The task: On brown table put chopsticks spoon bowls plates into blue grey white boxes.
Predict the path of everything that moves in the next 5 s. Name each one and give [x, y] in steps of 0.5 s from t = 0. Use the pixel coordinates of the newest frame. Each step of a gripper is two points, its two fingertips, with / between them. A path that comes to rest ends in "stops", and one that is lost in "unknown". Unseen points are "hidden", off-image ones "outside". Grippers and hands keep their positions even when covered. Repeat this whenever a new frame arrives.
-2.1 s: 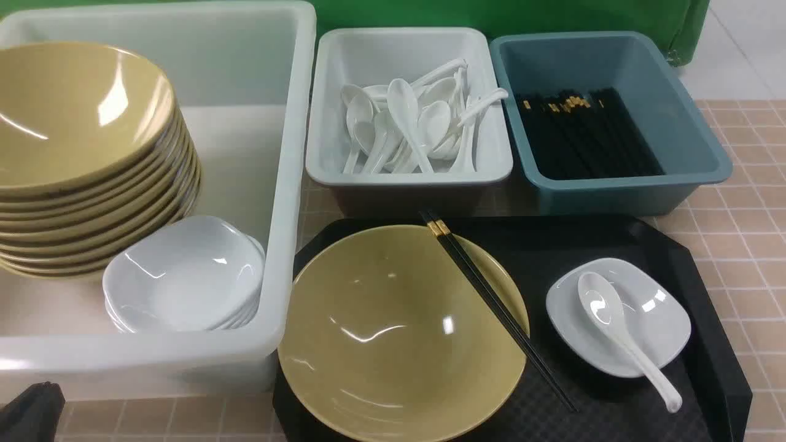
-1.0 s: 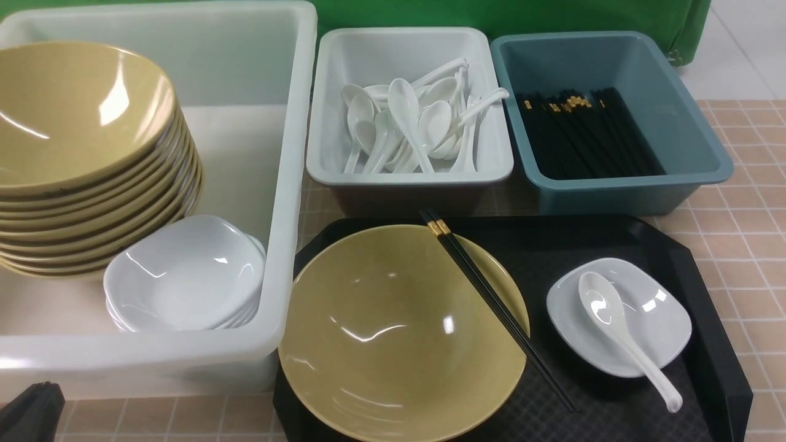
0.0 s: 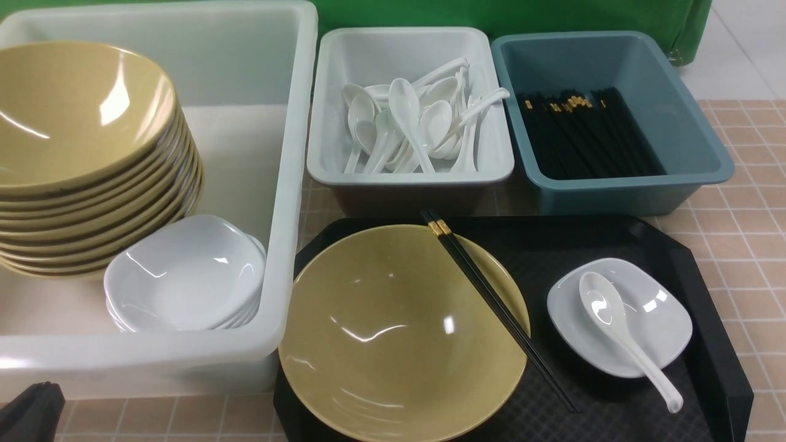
black chopsticks with gold bands: [499, 309] [499, 309] [499, 309] [499, 309] [499, 309] [499, 309] [499, 309] [503, 302] [541, 217] [589, 102] [579, 113]
robot's left gripper: [54, 395]/[56, 395] [52, 348]/[52, 347] [44, 322]/[43, 321] [36, 291]/[37, 291] [190, 261]/[192, 262] [206, 307]/[207, 308] [209, 294]/[210, 296] [221, 332]/[223, 333] [264, 272]/[266, 273] [421, 10]/[422, 10] [460, 92]/[461, 93]
robot's right gripper: outside outside outside outside [599, 320]/[602, 314] [475, 284]/[508, 247] [456, 303]/[489, 267] [469, 304]/[481, 292] [479, 212]/[492, 200] outside [573, 81]/[600, 77]

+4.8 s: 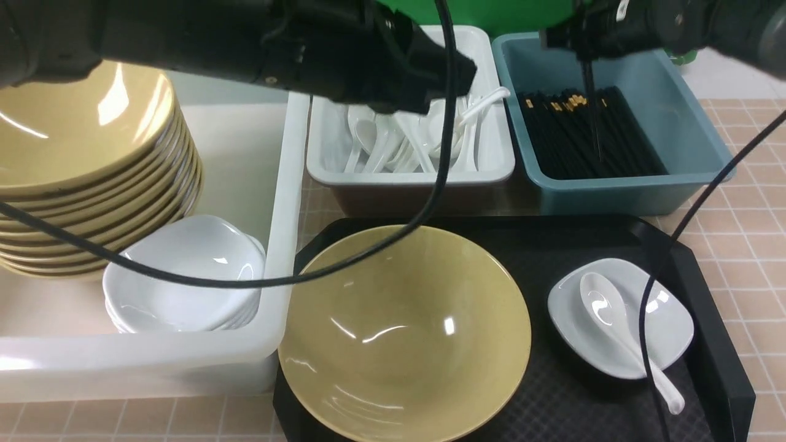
black chopsticks with gold bands: [591, 96] [561, 139] [561, 139] [561, 139] [561, 139] [561, 139] [561, 139] [561, 139] [561, 139] [561, 139] hidden
white soup spoon: [623, 334] [623, 334] [623, 334] [623, 334] [620, 328] [563, 170] [434, 54] [387, 95] stops
large tan bowl: [404, 333] [404, 333] [404, 333] [404, 333] [404, 333] [404, 333] [404, 333] [404, 333] [404, 333] [404, 333] [323, 239]
robot's left gripper: [468, 79]/[469, 80] [407, 124]/[407, 126] [377, 181]/[378, 182] [395, 187]/[396, 188] [396, 189]/[396, 190] [189, 119]/[191, 119] [208, 131]/[210, 132] [272, 143]/[273, 144] [376, 197]/[381, 201] [377, 215]/[401, 244] [378, 281]/[393, 296]
robot's right gripper: [571, 44]/[586, 42] [602, 69]/[651, 54] [617, 266]/[663, 245] [606, 351]/[650, 331] [606, 350]/[625, 342] [538, 160]/[558, 150] [406, 57]/[432, 49] [423, 43]/[463, 19] [563, 139]/[585, 117] [633, 254]/[648, 233] [621, 233]/[636, 212]

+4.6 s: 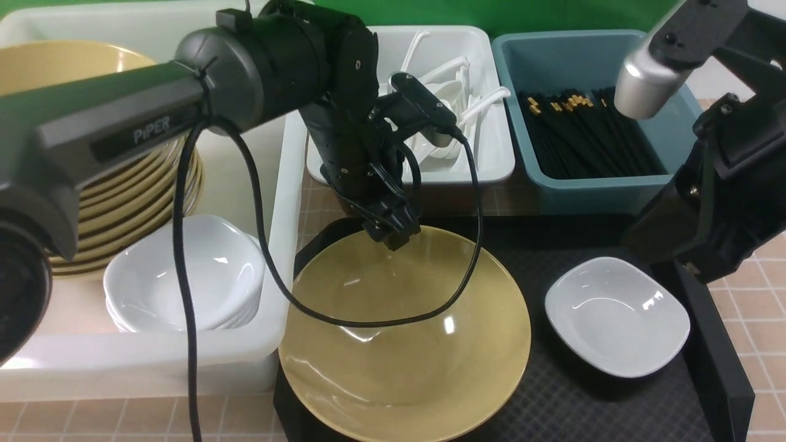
large tan bowl: [404, 333] [303, 216] [201, 99] [116, 13] [96, 48] [76, 82] [64, 103] stops
small white dish: [618, 317] [618, 317] [618, 317] [618, 317] [618, 317] [618, 317] [618, 317] [618, 317] [632, 324] [609, 330] [441, 204]
robot's left gripper: [376, 211]/[400, 241] [380, 290]/[389, 299] [378, 116]/[379, 117] outside outside outside outside [515, 249]/[541, 269] [572, 299]/[610, 329] [581, 316]/[585, 318] [414, 88]/[416, 88]
robot's right gripper: [633, 253]/[647, 232] [622, 233]/[635, 213] [523, 190]/[525, 185] [479, 182]/[480, 176] [454, 194]/[455, 188] [467, 186]/[468, 179] [660, 153]/[664, 149] outside outside outside [635, 206]/[641, 198]

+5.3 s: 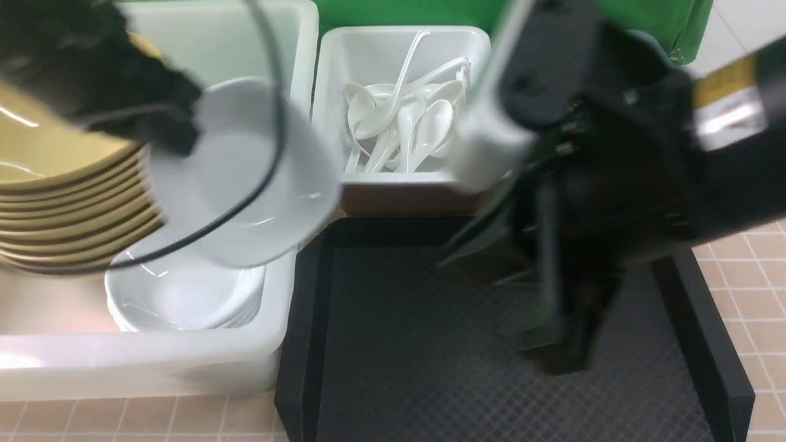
small white dish: [243, 172] [189, 232] [171, 255] [174, 254] [174, 254] [179, 261] [185, 267] stops
robot's left gripper: [190, 138]/[191, 138] [89, 210]/[91, 211] [92, 209]/[141, 229] outside/[10, 246] outside [84, 243]/[84, 243] [107, 253]/[107, 253] outside outside [36, 356]/[36, 356] [46, 375]/[46, 375]
robot's right gripper: [457, 274]/[461, 263] [388, 268]/[392, 258] [417, 274]/[420, 263] [543, 186]/[551, 173] [653, 211]/[663, 195] [655, 217]/[665, 201] [655, 218]/[665, 201] [652, 204]/[662, 187] [731, 147]/[743, 126] [733, 145]/[746, 122] [776, 216]/[780, 212]

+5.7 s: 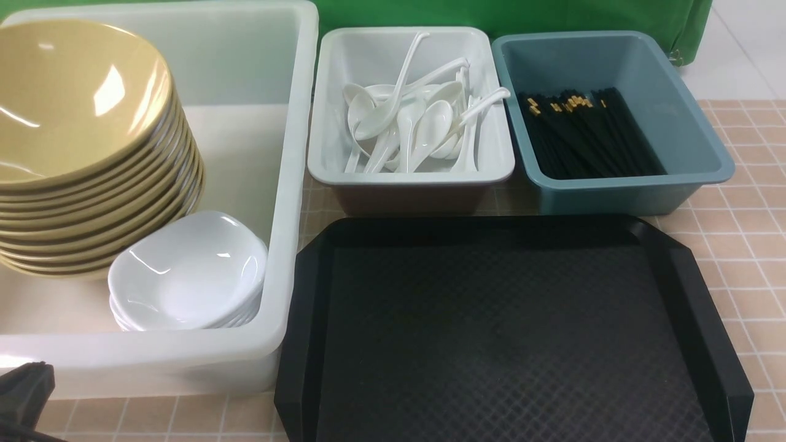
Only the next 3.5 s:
robot's left gripper: [47, 375]/[47, 375] [47, 375]/[47, 375] [47, 372]/[47, 372] [13, 355]/[13, 355] [40, 394]/[40, 394] stops

